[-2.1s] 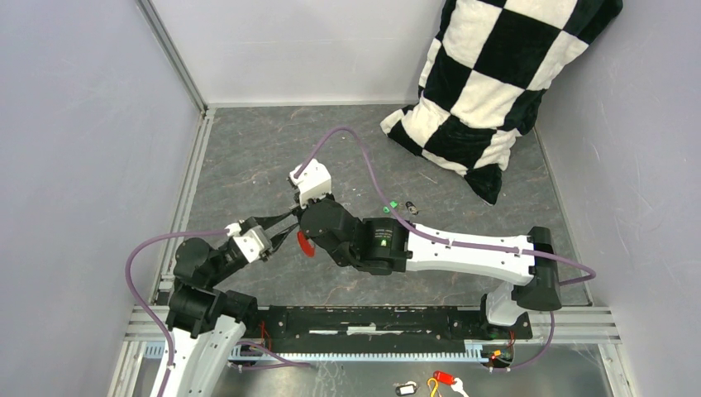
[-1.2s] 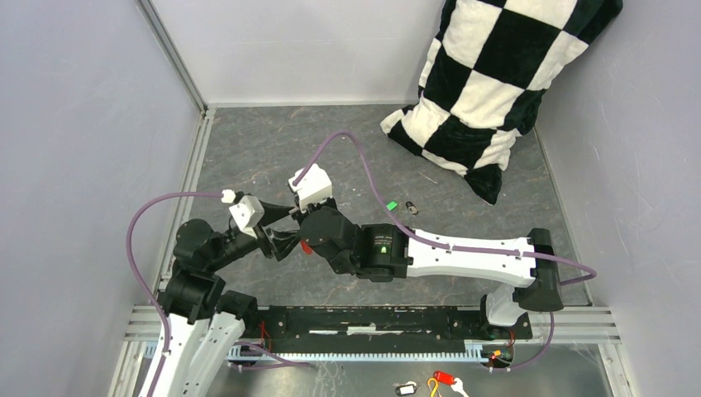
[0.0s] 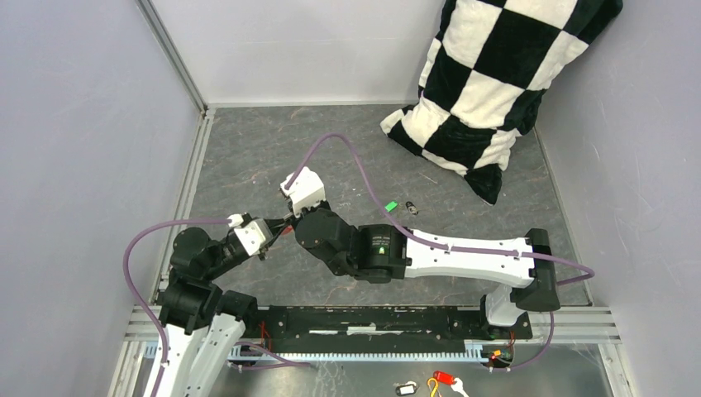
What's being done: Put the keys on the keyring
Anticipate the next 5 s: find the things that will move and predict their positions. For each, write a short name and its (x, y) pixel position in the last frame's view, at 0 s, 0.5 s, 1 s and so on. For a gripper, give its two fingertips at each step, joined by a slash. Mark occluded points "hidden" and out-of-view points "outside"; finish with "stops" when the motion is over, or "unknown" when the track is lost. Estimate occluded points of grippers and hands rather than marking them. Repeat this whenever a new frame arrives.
metal keyring holder with red handle: (298, 227) hidden hidden hidden hidden (312, 256) (301, 247) (303, 257) (300, 266) (329, 267) (330, 274)
robot's left gripper: (295, 218)/(295, 218) (293, 220)/(293, 220) (293, 223)/(293, 223) (293, 223)/(293, 223) (291, 222)/(291, 222) (294, 223)/(302, 246) (302, 240)/(304, 248) (311, 245)/(311, 249) (311, 251)/(310, 261) (311, 252)/(310, 261) (309, 255)/(309, 255)
robot's right gripper: (297, 205)/(297, 205) (294, 207)/(294, 207) (294, 210)/(294, 210) (295, 211)/(295, 211) (296, 214)/(296, 214) (305, 225)/(305, 225) (308, 231)/(308, 231) (304, 242)/(304, 242) (306, 247)/(306, 247) stops

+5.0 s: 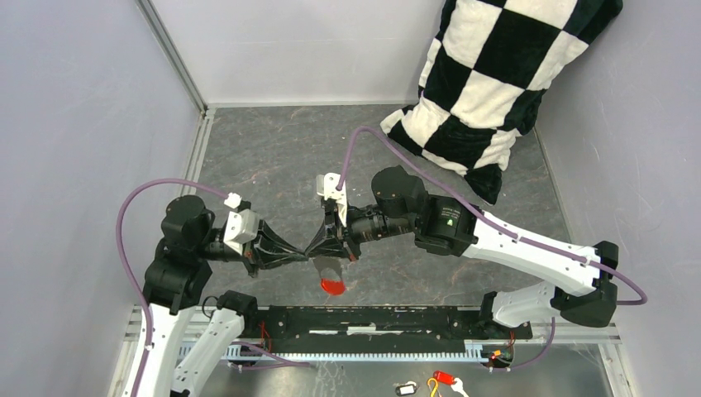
metal keyring holder with red handle: (330, 274) (328, 278) (304, 271) (305, 251) (321, 244) (313, 246) (307, 246) (317, 246) (330, 255) (327, 262) (327, 267)
robot's left gripper: (309, 255)/(309, 255) (307, 262)/(307, 262) (306, 241)/(306, 241) (307, 225)/(307, 225) (307, 220)/(307, 220) (307, 216)/(307, 216) (307, 217)/(307, 217) (311, 221)/(314, 234) (312, 227)/(313, 248) (316, 236)/(315, 247) (317, 243)/(317, 245)
robot's right gripper: (305, 252)/(305, 252) (301, 260)/(301, 260) (296, 252)/(296, 241) (318, 244)/(321, 227) (317, 233)/(319, 222) (311, 223)/(313, 216) (310, 218)/(310, 218) (318, 216)/(318, 216) (326, 234)/(326, 234) (321, 244)/(321, 244) (318, 247)/(318, 247)

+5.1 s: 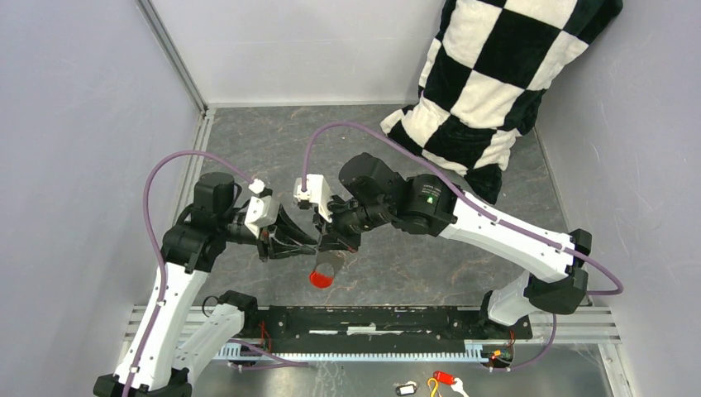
metal keyring holder with red handle: (326, 269) (321, 271) (317, 271) (313, 255) (310, 236) (306, 217) (303, 199) (299, 166) (320, 222) (318, 217) (314, 212)
robot's left gripper: (317, 243)/(316, 250) (317, 249)/(317, 249) (318, 249)/(318, 249) (315, 238)/(315, 238) (312, 237)/(312, 237) (309, 225)/(309, 225) (301, 178)/(301, 178) (294, 152)/(294, 152) (312, 200)/(312, 200) (314, 205)/(314, 205) (312, 200)/(312, 200)
robot's right gripper: (318, 248)/(318, 248) (318, 249)/(318, 249) (328, 250)/(330, 237) (329, 240)/(331, 227) (317, 235)/(320, 224) (321, 232)/(328, 212) (329, 223)/(338, 201) (330, 227)/(339, 204) (324, 219)/(330, 199) (329, 223)/(332, 204) (324, 226)/(325, 207)

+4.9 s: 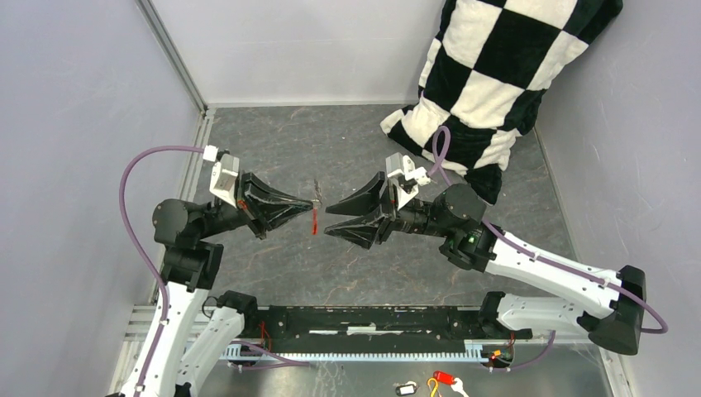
metal keyring holder with red handle: (315, 208) (310, 224) (322, 237) (318, 234) (326, 228) (335, 237) (328, 254) (328, 260) (328, 266) stops
robot's left gripper: (312, 201)/(312, 201) (310, 199)/(310, 199) (310, 201)/(310, 201) (311, 205)/(311, 205) (313, 208)/(313, 208) (317, 218)/(319, 227) (322, 222)/(322, 235) (321, 237)/(321, 244) (321, 239)/(320, 244) (320, 243)/(320, 243) (320, 246)/(320, 246)
robot's right gripper: (325, 227)/(326, 208) (319, 220)/(321, 205) (321, 213)/(323, 199) (316, 210)/(317, 203) (317, 206)/(317, 206) (331, 214)/(331, 214) (326, 230)/(326, 230) (324, 236)/(324, 236) (323, 240)/(323, 240) (320, 241)/(320, 241) (317, 243)/(318, 230)

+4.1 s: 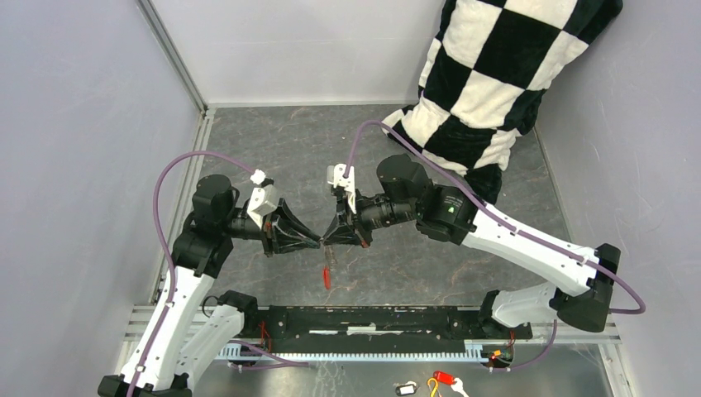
metal keyring holder with red handle: (329, 267) (325, 268) (322, 269) (319, 270) (318, 272) (318, 275) (319, 278) stops
robot's left gripper: (321, 240)/(320, 243) (320, 244)/(320, 244) (319, 248)/(319, 248) (315, 250)/(315, 250) (316, 253)/(316, 253) stops
robot's right gripper: (322, 241)/(322, 241) (319, 242)/(319, 242) (323, 241)/(324, 224) (338, 238)/(340, 225) (351, 207)/(363, 188) (394, 208)/(407, 200) (404, 197)/(415, 191) (400, 199)/(407, 194) (398, 199)/(402, 196) (399, 199)/(399, 199) (378, 206)/(378, 206)

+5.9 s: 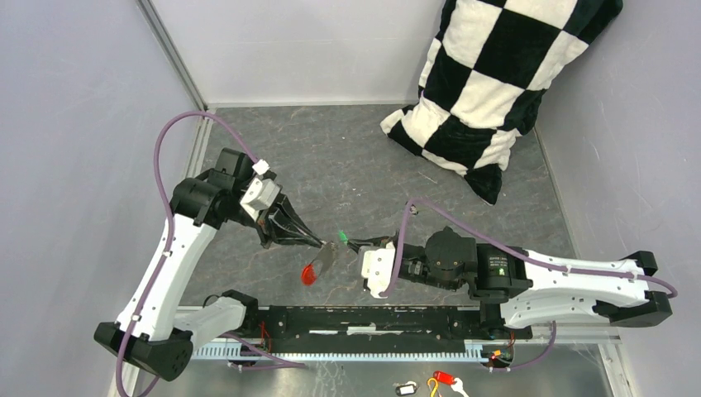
metal keyring holder with red handle: (319, 263) (309, 281) (324, 269) (328, 244) (309, 270) (315, 263) (322, 252) (315, 265) (315, 273) (318, 265) (321, 254)
key with green tag: (344, 238) (343, 244) (344, 246) (332, 250) (322, 247) stops
robot's right gripper: (347, 241)/(347, 241) (343, 243)/(343, 243) (344, 242)/(344, 242) (333, 248)/(333, 248) (326, 245)/(326, 245) stops

